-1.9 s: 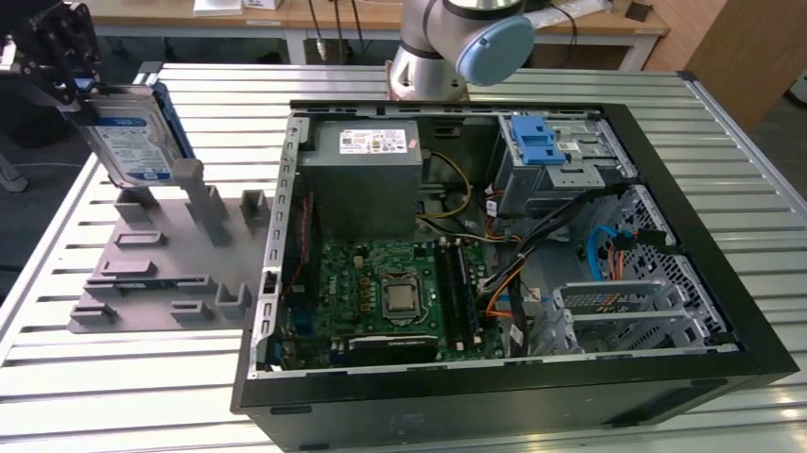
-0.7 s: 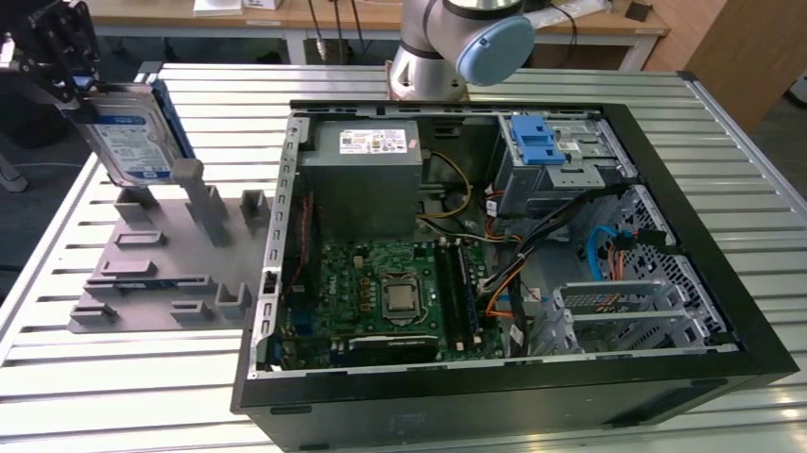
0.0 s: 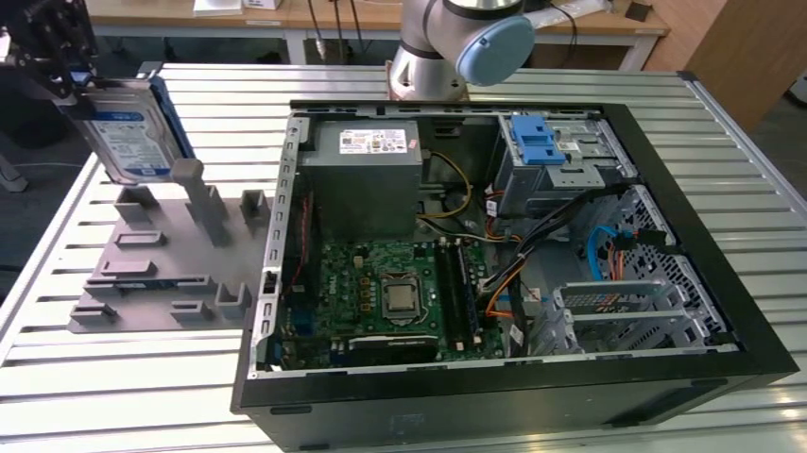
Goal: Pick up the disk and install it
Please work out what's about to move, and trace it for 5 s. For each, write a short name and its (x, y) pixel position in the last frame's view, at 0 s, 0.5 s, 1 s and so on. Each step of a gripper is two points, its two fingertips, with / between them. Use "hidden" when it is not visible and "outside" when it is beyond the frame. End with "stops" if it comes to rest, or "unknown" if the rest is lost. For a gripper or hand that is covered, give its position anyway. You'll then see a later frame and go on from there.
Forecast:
hard drive in blue caddy: (132, 130) (131, 128) (129, 126) (128, 124) (127, 122) (126, 119) (124, 117) stops
gripper: (100, 108)/(91, 123) (99, 106)/(89, 121) (97, 104)/(88, 119) (96, 102)/(86, 117) (95, 100)/(85, 115) (94, 98)/(84, 113) (92, 96)/(82, 111) stops

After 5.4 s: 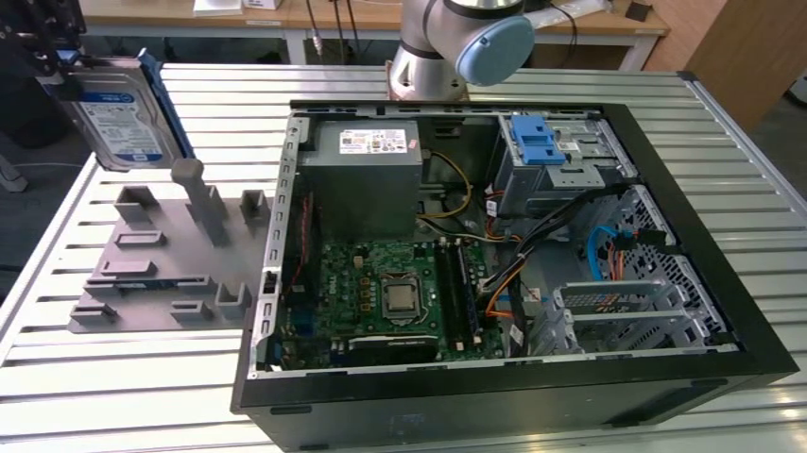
hard drive in blue caddy: (120, 111) (119, 110) (119, 110) (119, 109) (119, 108) (118, 106) (116, 104) (115, 102) (113, 98) (111, 94) (110, 91)
gripper: (89, 90)/(79, 105) (89, 89)/(78, 104) (88, 89)/(78, 103) (88, 88)/(77, 102) (87, 87)/(77, 102) (87, 86)/(76, 101) (85, 83)/(74, 98) (82, 79)/(71, 94) (79, 75)/(68, 89) (77, 71)/(66, 86) (76, 69)/(64, 83)

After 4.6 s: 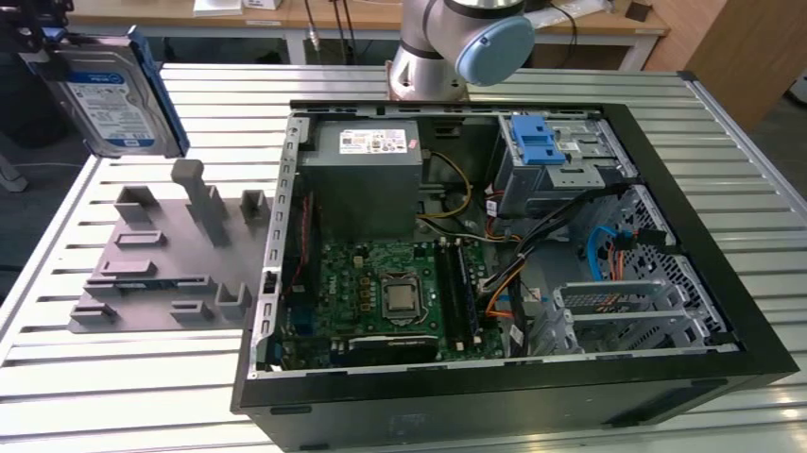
hard drive in blue caddy: (111, 93) (109, 91) (108, 89) (107, 87) (106, 85) (104, 83) (103, 80) (101, 78) (100, 75) stops
gripper: (77, 71)/(66, 85) (76, 69)/(64, 83) (74, 66)/(63, 81) (73, 64)/(61, 79) (72, 62)/(60, 77) (70, 60)/(59, 75) (69, 58)/(57, 73) (67, 55)/(55, 69) (65, 51)/(52, 65) (63, 48)/(50, 62) (61, 45)/(48, 59)

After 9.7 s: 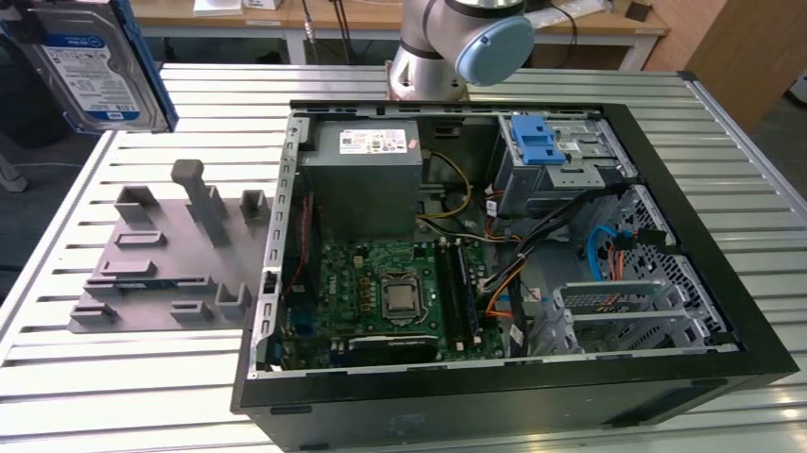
hard drive in blue caddy: (91, 59) (90, 59) (89, 58) (89, 56) (88, 55) (88, 54) (87, 53) (86, 52) (84, 49) (82, 46) (80, 42)
gripper: (54, 35)/(41, 49) (53, 33)/(40, 47) (53, 32)/(39, 46) (52, 31)/(39, 46) (52, 30)/(38, 44) (51, 29)/(38, 43) (51, 28)/(37, 42) (50, 26)/(36, 41) (49, 25)/(35, 39) (48, 23)/(34, 37) (44, 17)/(30, 31)

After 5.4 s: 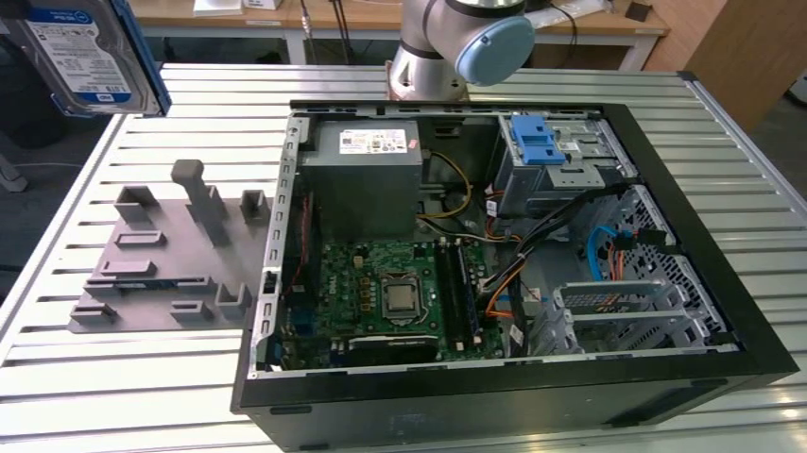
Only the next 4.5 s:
hard drive in blue caddy: (78, 39) (71, 29) (68, 25) (68, 24) (68, 25) (67, 26) (66, 24) (64, 17) (63, 14) (67, 19)
gripper: (39, 9)/(25, 23) outside/(17, 12) outside/(13, 6) outside/(15, 7) outside/(13, 12) outside/(11, 10) outside outside stops

